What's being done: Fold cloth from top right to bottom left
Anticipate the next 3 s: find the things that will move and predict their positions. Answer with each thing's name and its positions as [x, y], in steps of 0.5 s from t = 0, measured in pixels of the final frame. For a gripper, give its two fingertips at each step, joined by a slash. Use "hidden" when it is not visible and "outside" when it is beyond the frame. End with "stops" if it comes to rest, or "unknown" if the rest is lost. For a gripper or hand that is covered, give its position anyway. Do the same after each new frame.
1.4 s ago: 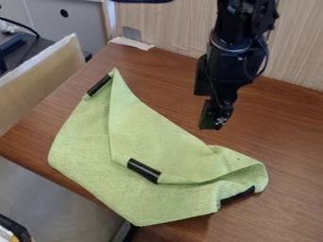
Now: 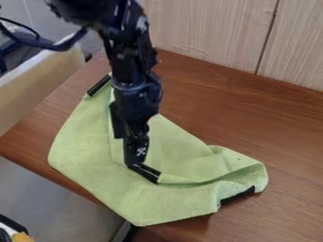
green cloth: [142, 161] [142, 161] [164, 143] [197, 118] [210, 113] [216, 112] [222, 111]
robot gripper: [127, 164]/[139, 162] [126, 175]/[139, 174] [149, 156]/[161, 154] [181, 127]/[193, 126] [195, 115]/[207, 114] [204, 107]/[216, 106] [213, 99]/[225, 98]

